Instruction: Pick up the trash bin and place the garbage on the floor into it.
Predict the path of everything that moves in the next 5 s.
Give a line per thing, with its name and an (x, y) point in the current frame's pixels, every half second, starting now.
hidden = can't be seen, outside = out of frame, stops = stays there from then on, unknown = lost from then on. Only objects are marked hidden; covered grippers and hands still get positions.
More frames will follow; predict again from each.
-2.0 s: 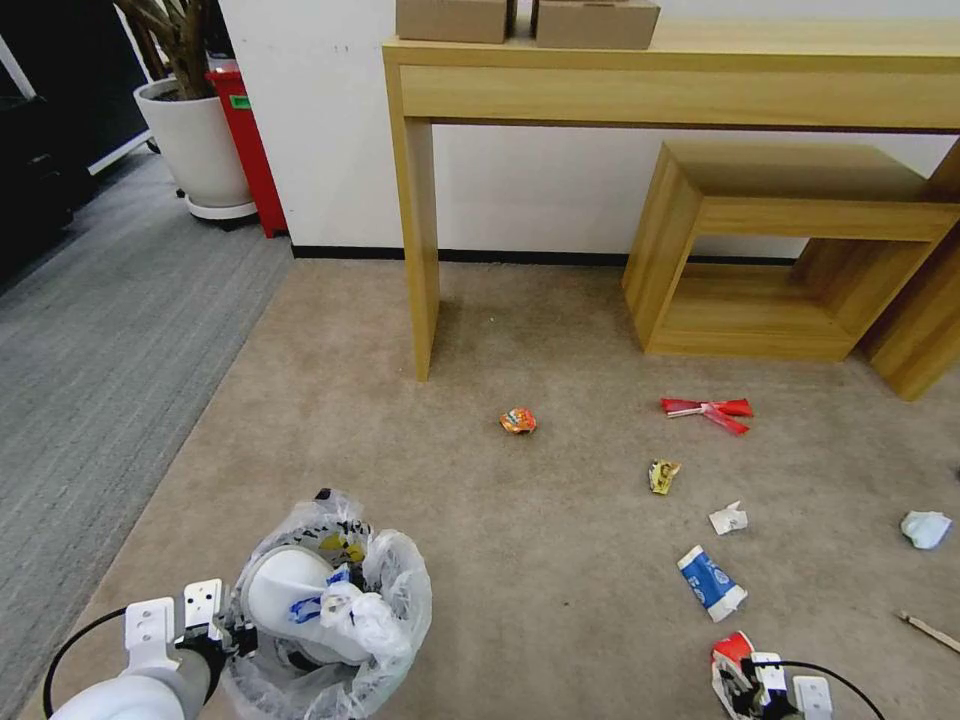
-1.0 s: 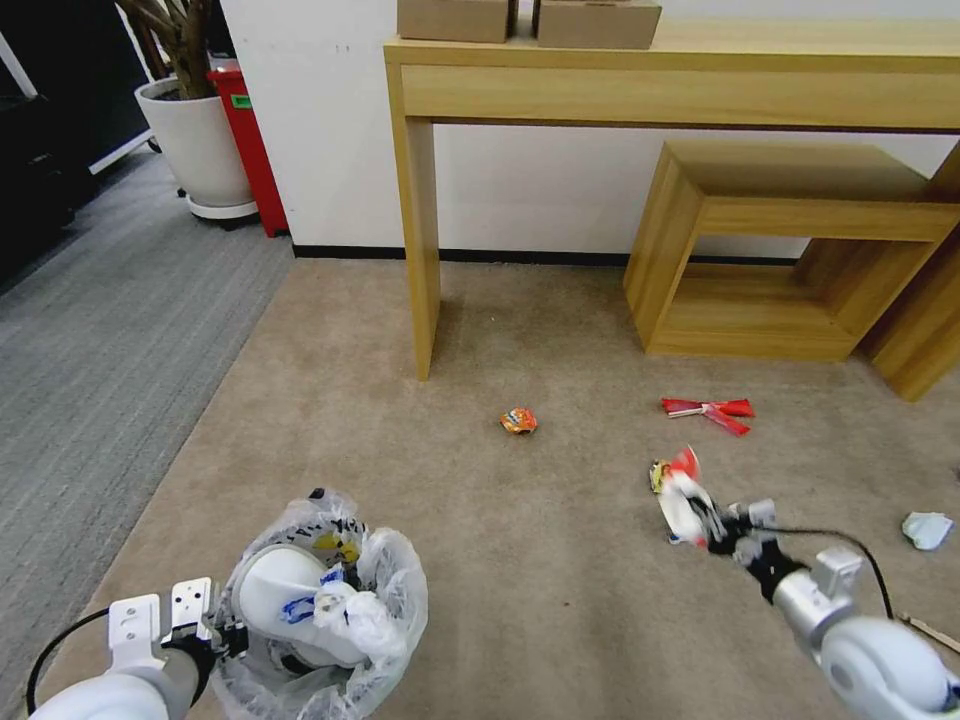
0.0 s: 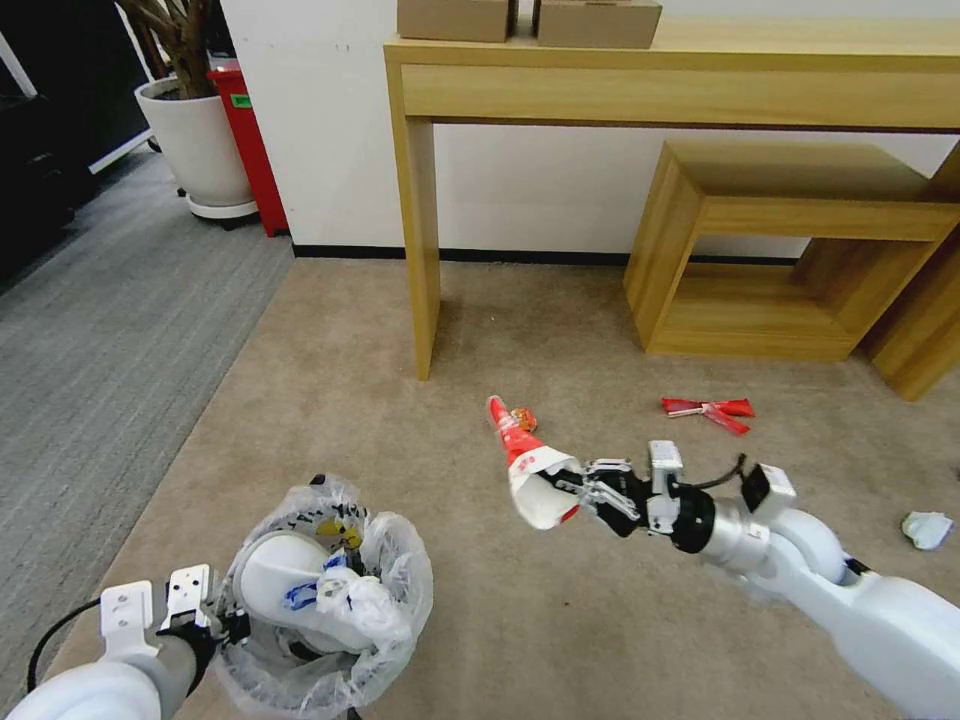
trash bin with plastic liner: (326, 600) (319, 587) (313, 578) (312, 581) (314, 588) (316, 594) (319, 593) (326, 586) (334, 579) (344, 559) (353, 548)
crushed red paper cup: (533, 470) (439, 505) (358, 546) (328, 581) (311, 607) (305, 635) (309, 646) (314, 639) (321, 628) (330, 606) (340, 594)
robot's left gripper: (238, 605) (231, 585) (227, 585) (227, 587) (230, 597) (231, 601) (234, 601) (241, 594) (251, 585) (265, 558) (276, 547)
robot's right gripper: (538, 473) (421, 472) (370, 547) (335, 560) (316, 563) (350, 539) (450, 423) (573, 414) (643, 394) (732, 436) (744, 466)

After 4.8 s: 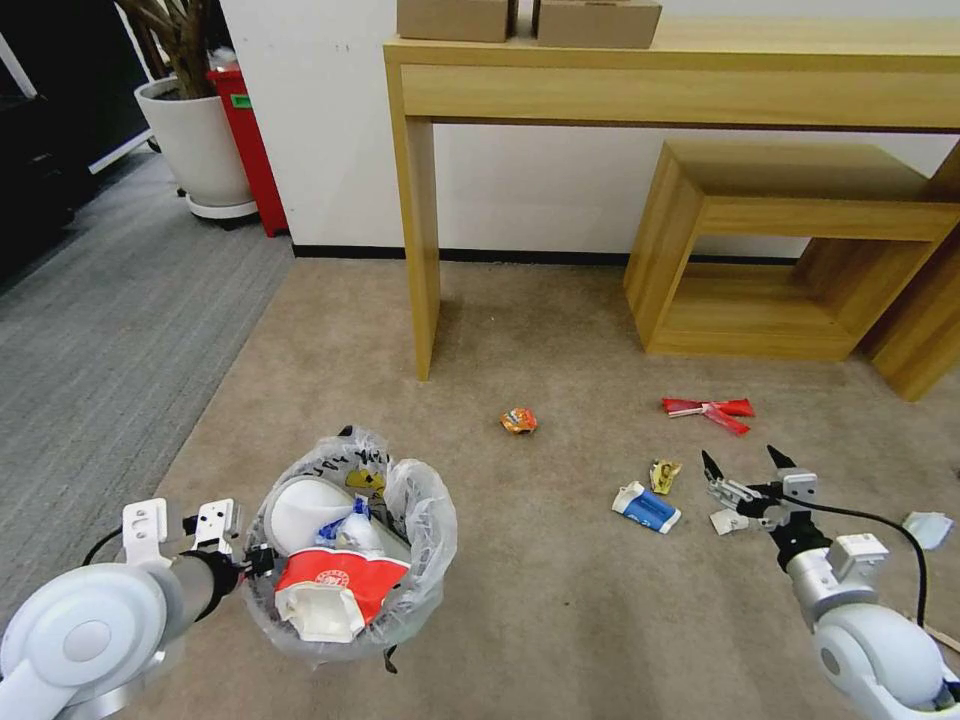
trash bin with plastic liner: (350, 547) (357, 549) (363, 540) (371, 536) (370, 535) (368, 538) (369, 542) (369, 543) stops
crushed red paper cup: (336, 592) (345, 596) (351, 586) (359, 584) (359, 584) (357, 588) (358, 592) (358, 594) (358, 599) stops
crushed blue paper cup: (646, 507) (646, 507) (646, 507) (646, 509) (655, 536) (661, 560) (664, 570) (668, 585) stops
crumpled orange wrapper: (519, 421) (519, 421) (519, 421) (519, 422) (521, 441) (522, 458) (522, 465) (524, 476) stops
robot's left gripper: (271, 552) (280, 551) (284, 549) (297, 548) (292, 549) (289, 550) (289, 555) (290, 556) stops
robot's right gripper: (744, 460) (733, 471) (730, 444) (757, 440) (739, 450) (741, 444) (733, 442) (727, 441) (723, 442) (715, 445) (730, 437)

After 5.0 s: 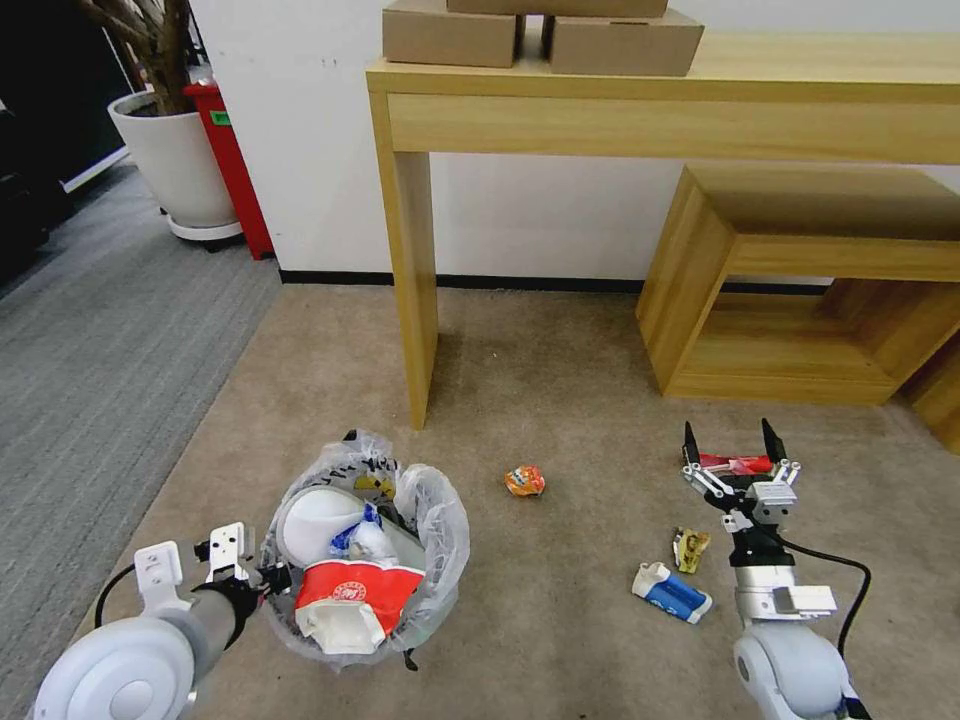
trash bin with plastic liner: (366, 549) (365, 552) (365, 551) (366, 551) (363, 549) (361, 552) (352, 559) (346, 561) stops
crushed red paper cup: (355, 605) (354, 609) (355, 608) (355, 608) (353, 606) (351, 609) (343, 616) stops
crushed blue paper cup: (670, 592) (670, 592) (654, 584) (638, 575) stops
crumpled orange wrapper: (525, 481) (525, 481) (508, 480) (490, 479) stops
robot's left gripper: (285, 561) (283, 564) (285, 566) (282, 565) (279, 563) (280, 562) (268, 571) (262, 570) (261, 573) stops
robot's right gripper: (730, 437) (719, 436) (715, 439) (718, 433) (714, 446) (756, 506) (714, 537) (682, 551) (658, 561) (642, 555) (644, 573)

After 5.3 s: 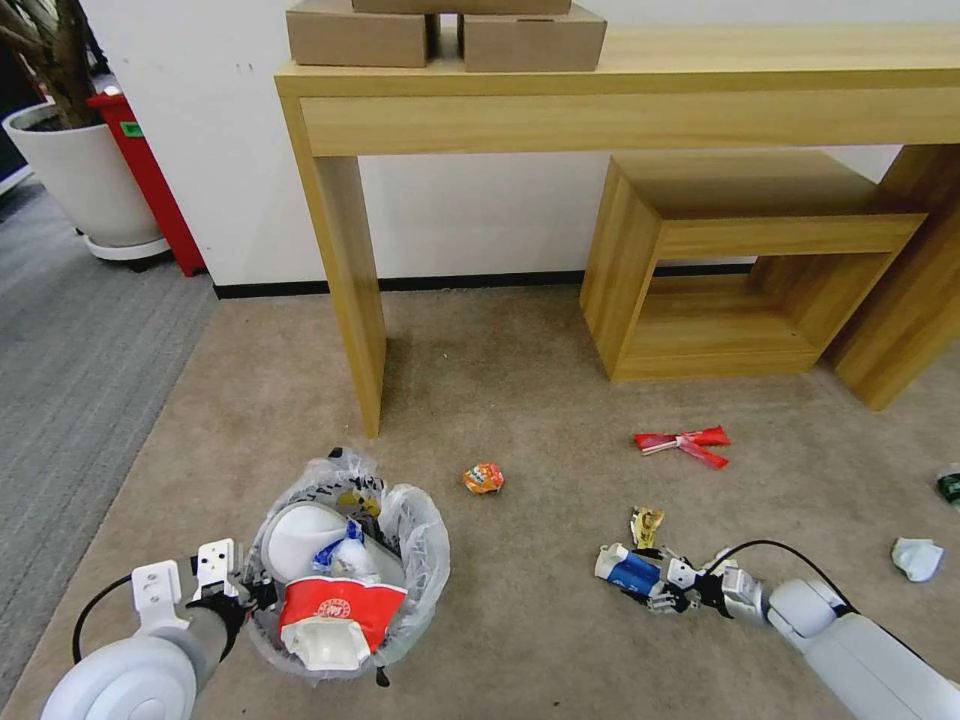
trash bin with plastic liner: (346, 565) (346, 562) (345, 560) (345, 561) (339, 554) (334, 548) (331, 549) (330, 554) (322, 548) stops
crushed red paper cup: (339, 621) (338, 618) (338, 615) (336, 616) (331, 610) (326, 604) (322, 608) (318, 618) (314, 610) stops
crushed blue paper cup: (631, 571) (629, 570) (627, 567) (602, 457) (465, 396) (360, 453) (323, 504) (331, 551) (328, 537) (328, 538) (335, 550)
robot's left gripper: (266, 575) (265, 573) (265, 569) (261, 571) (256, 566) (250, 557) (247, 557) (245, 562) (237, 563) (230, 552) (233, 557)
robot's right gripper: (639, 574) (629, 572) (630, 562) (608, 449) (469, 405) (361, 450) (325, 496) (324, 510) (376, 458) (540, 358) (680, 382)

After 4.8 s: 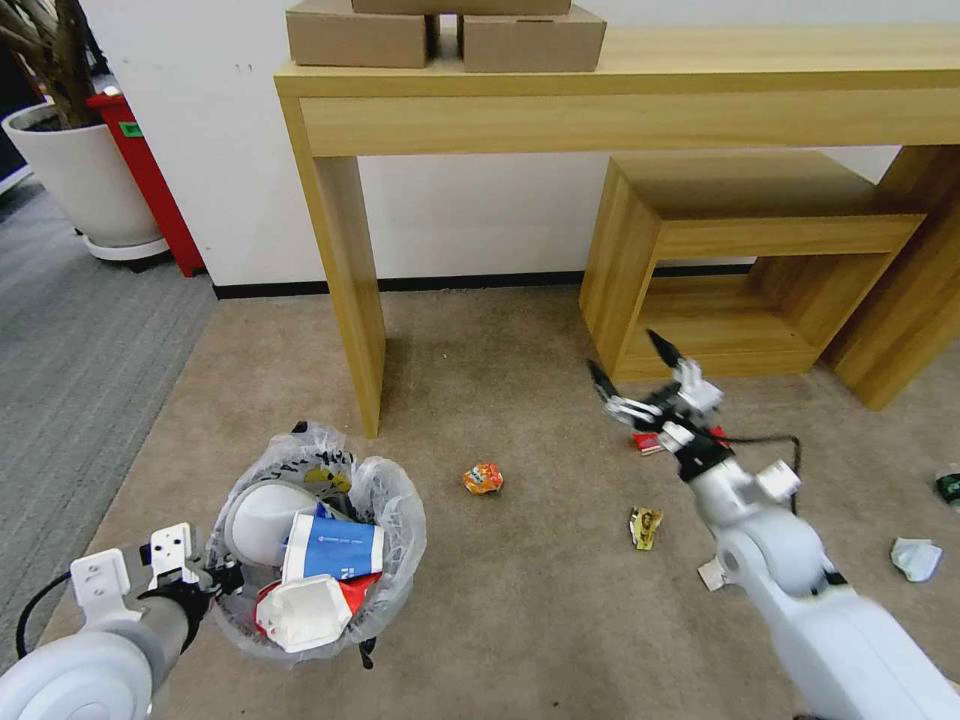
trash bin with plastic liner: (319, 544) (322, 546) (325, 545) (327, 546) (329, 547) (324, 547) (316, 546) (306, 546) (300, 549) (301, 555) (303, 560)
crumpled orange wrapper: (483, 479) (483, 479) (483, 479) (482, 493) (482, 519) (482, 533) (482, 540) stops
robot's left gripper: (231, 559) (235, 565) (237, 564) (243, 567) (245, 567) (245, 565) (232, 564) (221, 561) (214, 569) (217, 574) (221, 582)
robot's right gripper: (637, 363) (696, 401) (667, 417) (657, 414) (648, 410) (638, 412) (598, 411) (522, 445) (477, 484) (477, 513) (485, 540)

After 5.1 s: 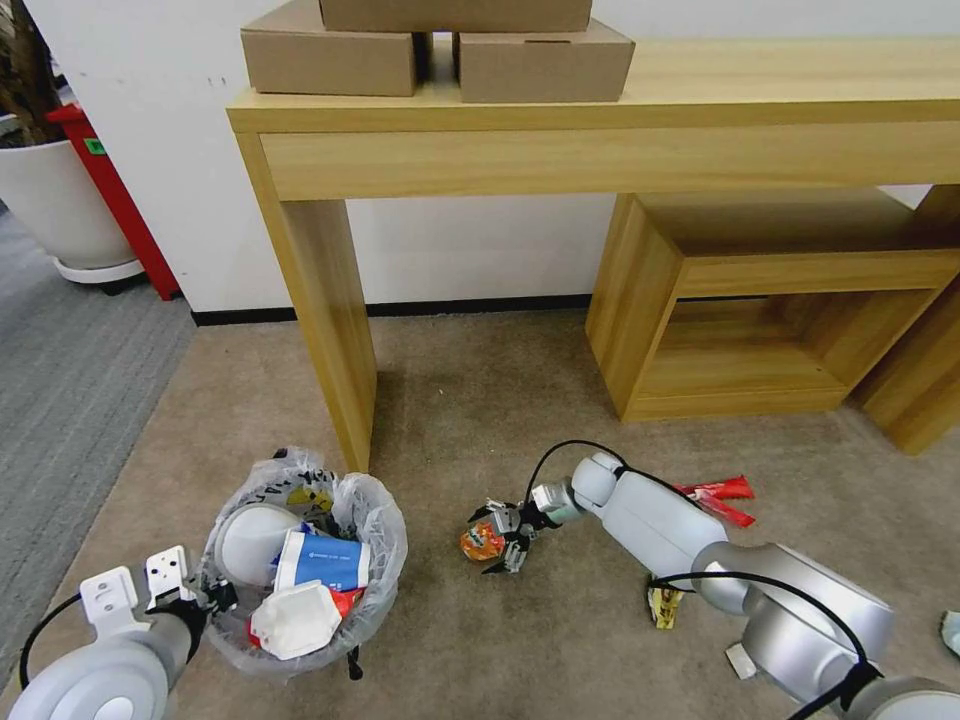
trash bin with plastic liner: (305, 562) (307, 562) (312, 564) (315, 566) (318, 567) (320, 567) stops
crushed red paper cup: (302, 618) (305, 618) (309, 618) (311, 620) (313, 621) (317, 621) stops
crushed blue paper cup: (322, 562) (324, 562) (329, 564) (331, 566) (334, 567) (338, 568) stops
robot's left gripper: (221, 582) (224, 582) (229, 583) (231, 583) (234, 584) (237, 583) (243, 582) stops
robot's right gripper: (485, 541) (487, 533) (493, 545) (493, 558) (492, 560) (499, 547) (503, 545) (500, 530) (496, 525) (488, 527) (483, 531)

